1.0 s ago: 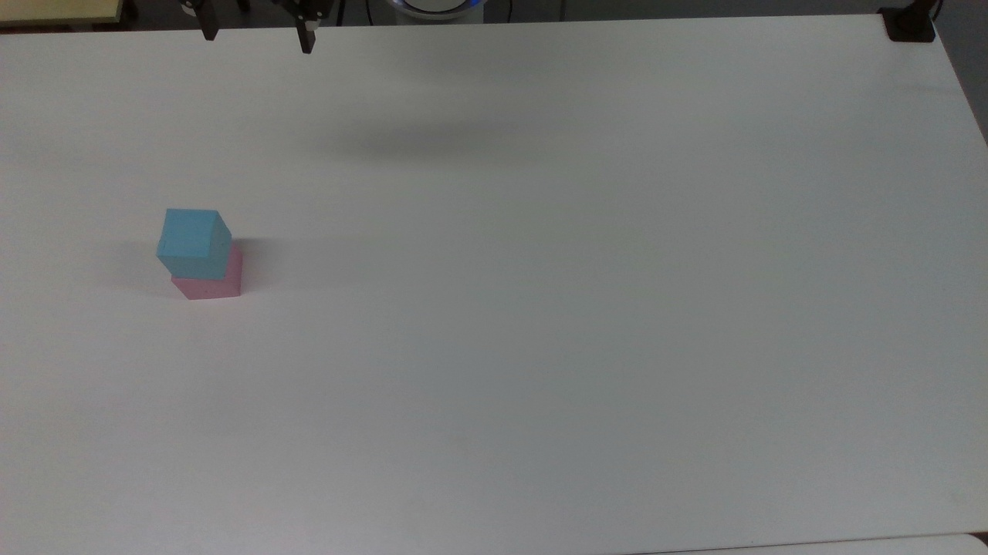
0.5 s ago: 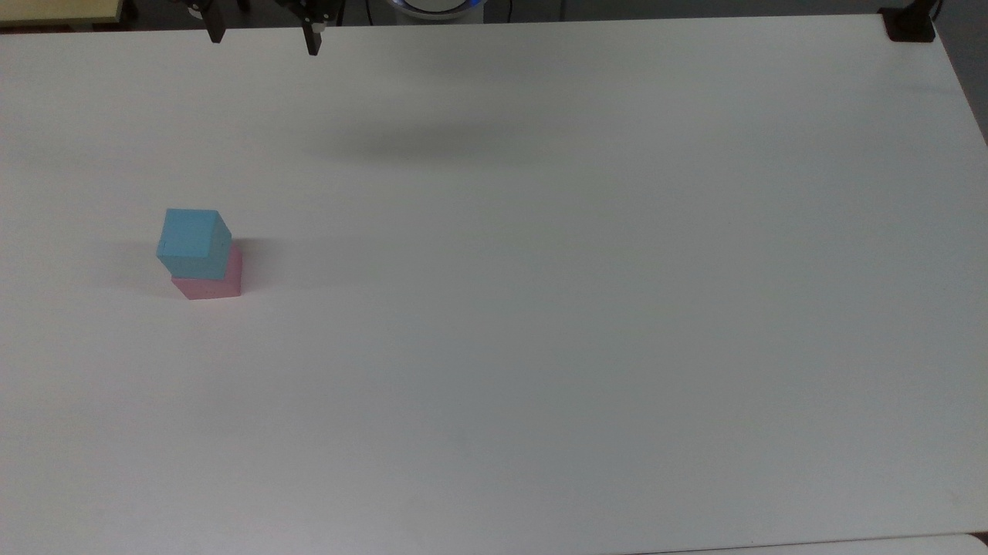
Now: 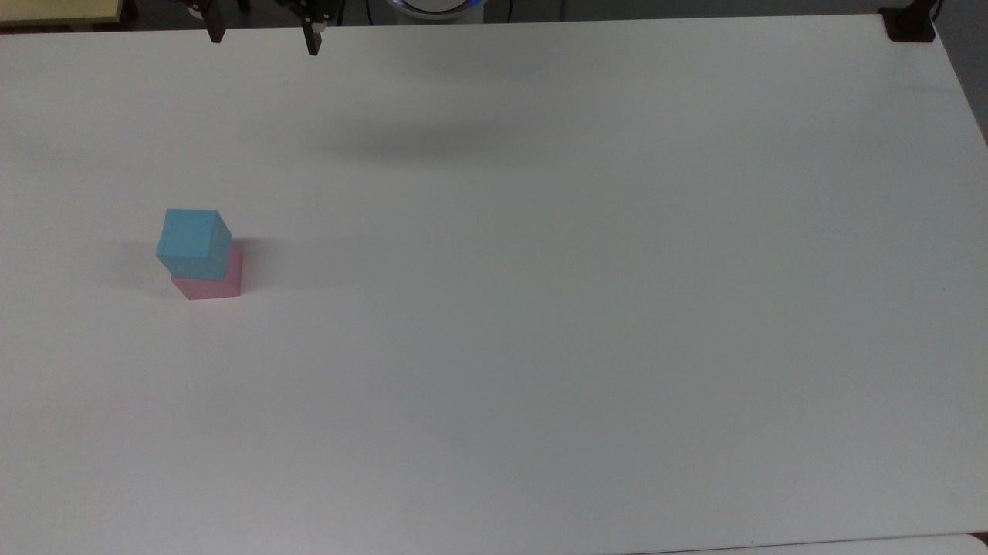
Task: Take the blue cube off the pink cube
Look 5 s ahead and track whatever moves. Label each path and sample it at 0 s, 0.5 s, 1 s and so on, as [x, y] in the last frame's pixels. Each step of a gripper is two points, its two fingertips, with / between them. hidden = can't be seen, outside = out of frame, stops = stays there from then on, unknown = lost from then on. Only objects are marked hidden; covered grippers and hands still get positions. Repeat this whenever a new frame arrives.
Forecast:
blue cube: [195, 244] [195, 244] [195, 244] [195, 244] [195, 244] [199, 244] [207, 233] [276, 234] [362, 259] [408, 291] [410, 316]
black two-finger gripper: [216, 40]/[313, 54] [186, 41]/[283, 52] [140, 99]/[235, 101] [124, 166]/[214, 166] [136, 214]/[220, 220] [158, 231]/[225, 240] [175, 223]/[230, 233] [246, 225]/[299, 234] [336, 252]/[385, 261] [382, 285]/[430, 292] [385, 312]/[433, 318]

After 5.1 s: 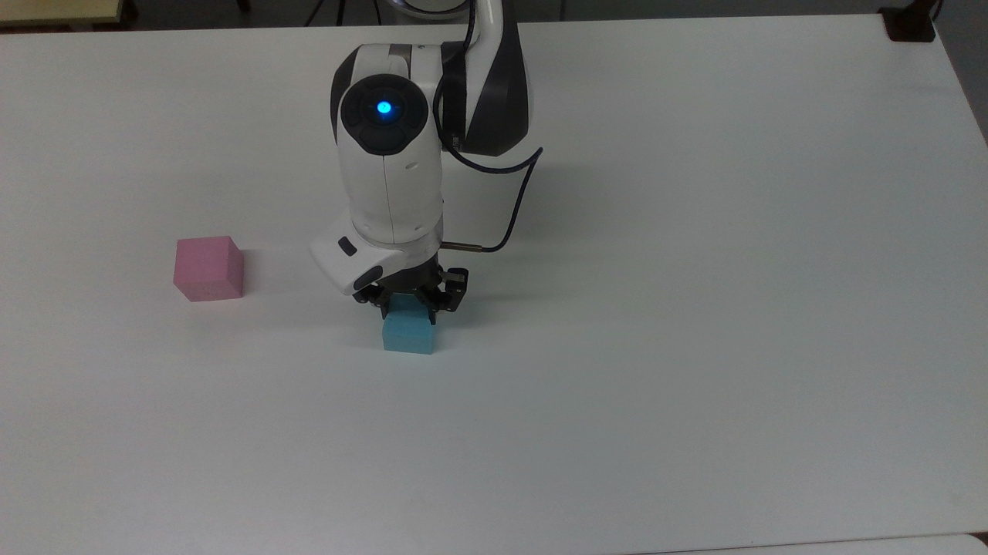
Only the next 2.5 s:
black two-finger gripper: [384, 316]/[432, 322] [365, 316]/[443, 324] [328, 241]/[415, 253] [283, 111]/[378, 130] [236, 25]/[331, 45] [226, 18]/[324, 30]

